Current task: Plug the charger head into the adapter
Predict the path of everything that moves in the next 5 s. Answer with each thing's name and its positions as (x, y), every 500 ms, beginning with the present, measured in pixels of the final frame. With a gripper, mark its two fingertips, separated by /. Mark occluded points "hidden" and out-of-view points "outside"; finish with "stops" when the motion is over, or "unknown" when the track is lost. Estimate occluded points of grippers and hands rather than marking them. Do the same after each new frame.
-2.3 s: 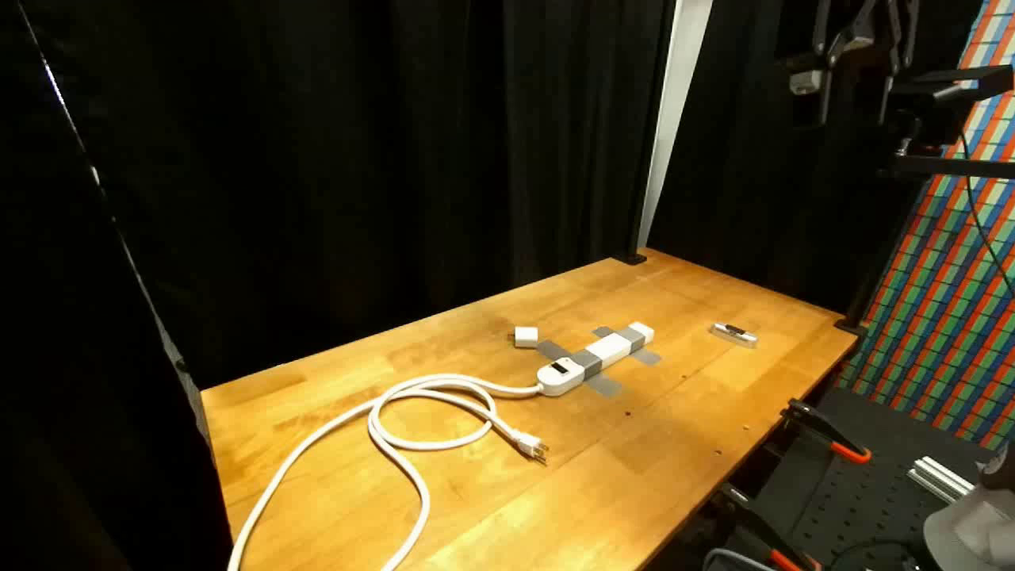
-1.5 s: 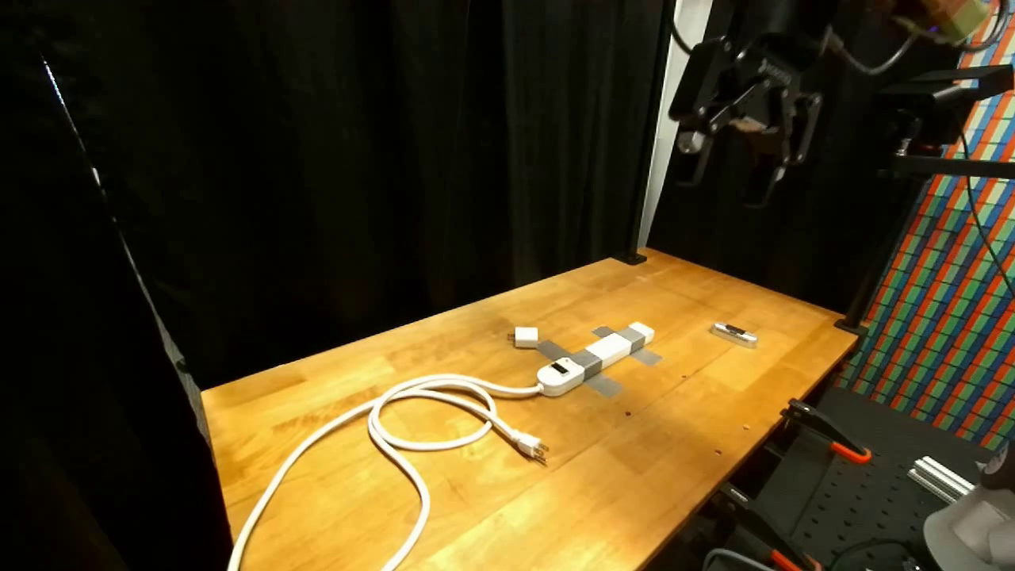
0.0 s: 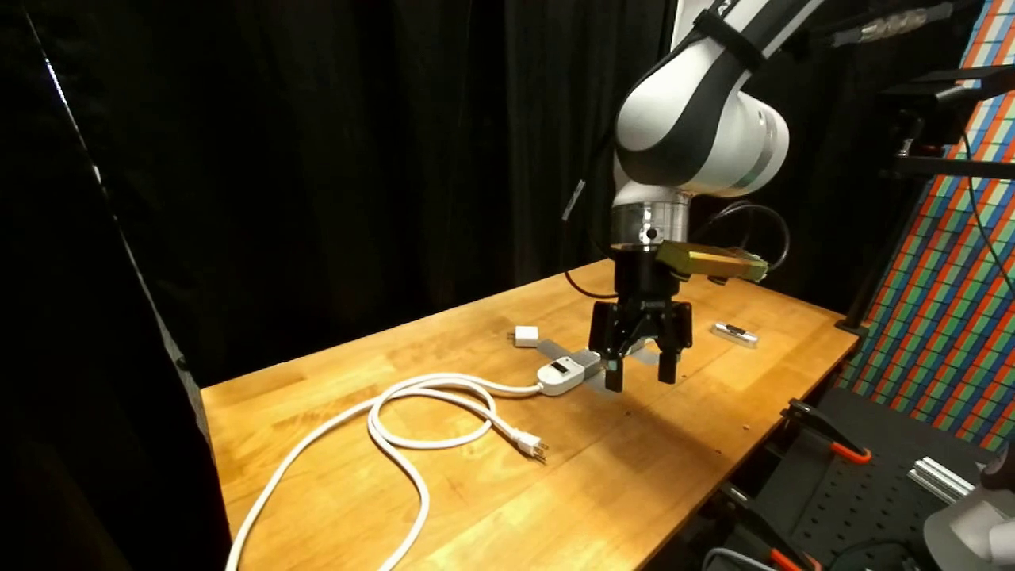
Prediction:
gripper: (665, 384)/(617, 393) (666, 396)/(619, 407) (600, 346)/(566, 365) (556, 308)/(527, 322) (532, 312)/(503, 318) (527, 317)/(499, 322) (523, 297)/(504, 301) (527, 285)/(509, 299) (527, 308)/(514, 326) (535, 313)/(524, 333) (535, 321)/(526, 344)

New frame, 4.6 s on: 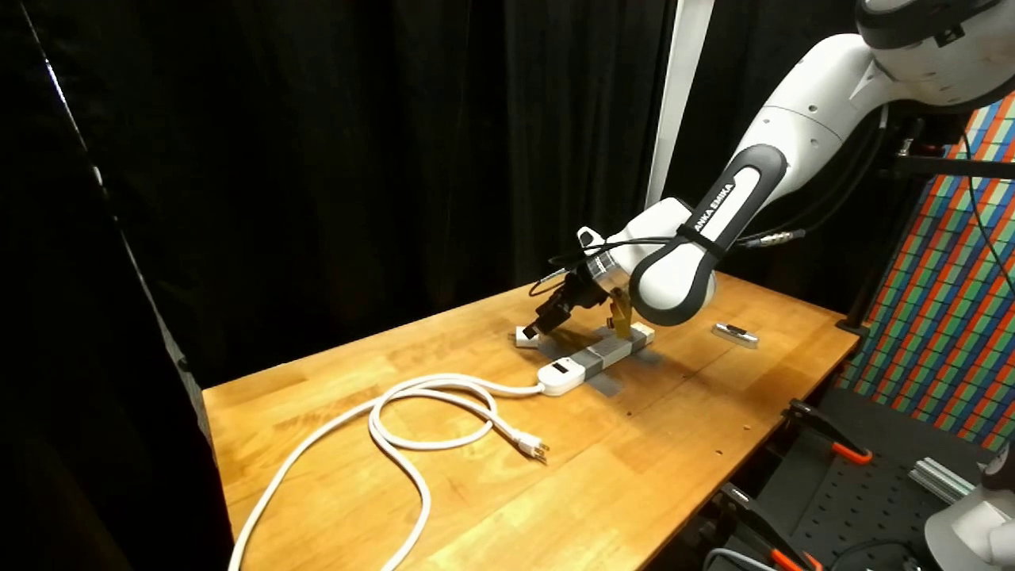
white charger head: (525, 336) (525, 336) (524, 335) (529, 320) (568, 270) (593, 276) (627, 285) (659, 293) (644, 293) (629, 294) (613, 299)
gripper: (536, 315)/(525, 335) (534, 323)/(525, 346) (524, 332)/(520, 345) (532, 317)/(527, 329) (571, 264)/(568, 277) (593, 270)/(597, 280) (630, 291)/(642, 299) (651, 290)/(667, 296) (648, 291)/(665, 296) (616, 286)/(635, 292) (603, 295)/(622, 302)

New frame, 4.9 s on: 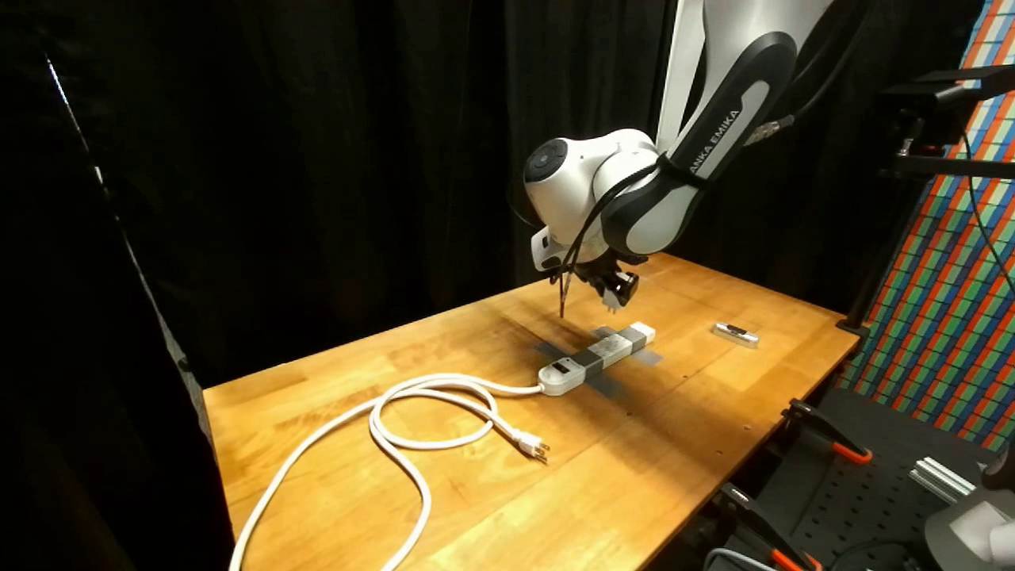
white charger head: (614, 298) (611, 307) (612, 319) (613, 325) (615, 331) stops
gripper: (604, 293)/(623, 300) (600, 302)/(620, 310) (600, 312)/(620, 321) (608, 319)/(628, 329) (609, 321)/(627, 332) (607, 325)/(625, 337) stops

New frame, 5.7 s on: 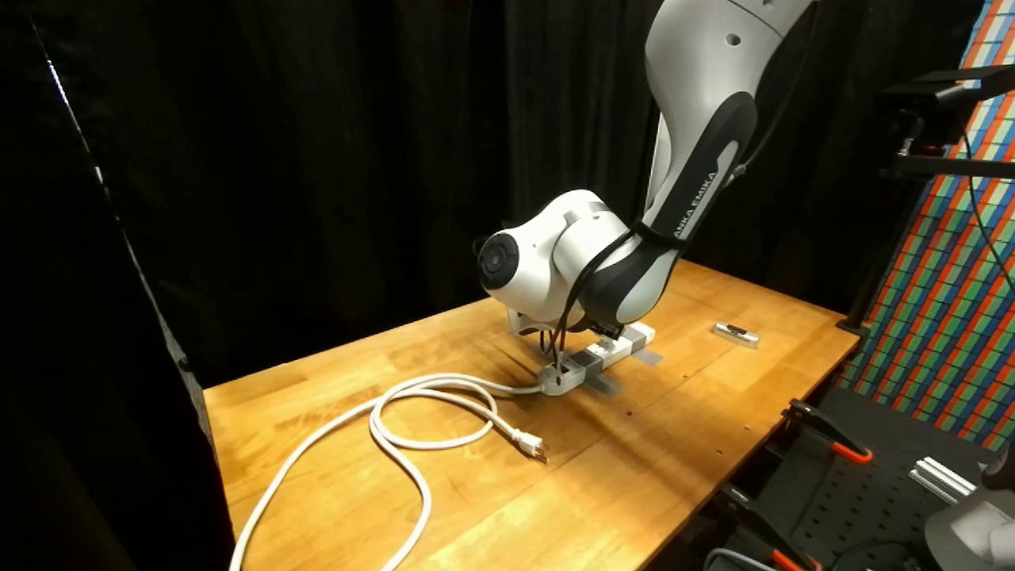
white charger head: (604, 330) (579, 330) (574, 317) (580, 310) (595, 320) (603, 327) (601, 331) (604, 334) stops
gripper: (593, 323)/(613, 332) (570, 325)/(588, 335) (562, 309)/(579, 318) (568, 303)/(586, 310) (581, 307)/(601, 314) (590, 320)/(610, 328) (590, 325)/(610, 334) (593, 324)/(612, 334) (593, 327)/(612, 338) stops

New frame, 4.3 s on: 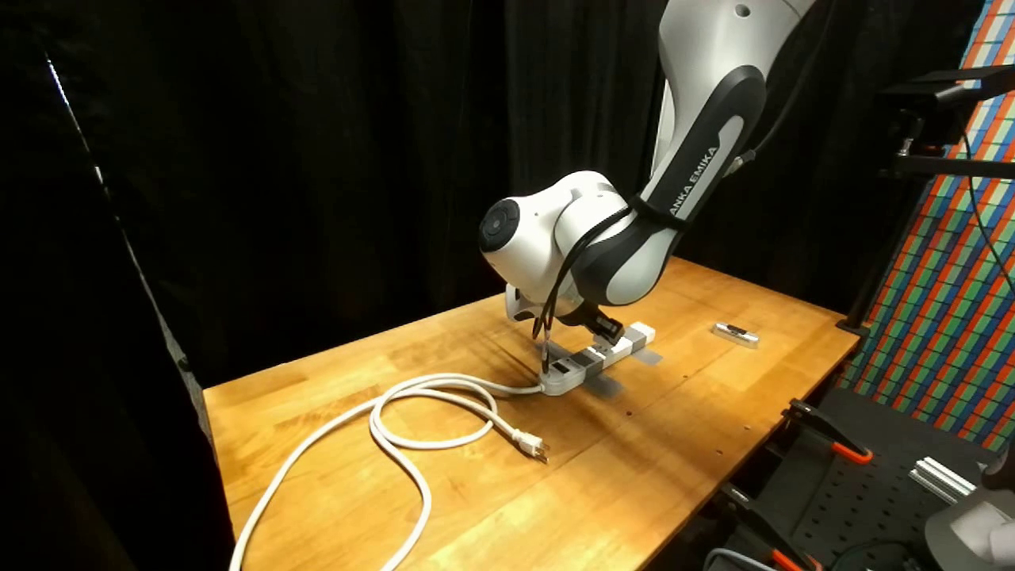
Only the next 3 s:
gripper: (594, 328)/(613, 339) (593, 328)/(611, 340) (593, 332)/(611, 343) (591, 335)/(611, 345) (590, 336)/(610, 345) (583, 354)/(621, 371) (588, 306)/(622, 324)

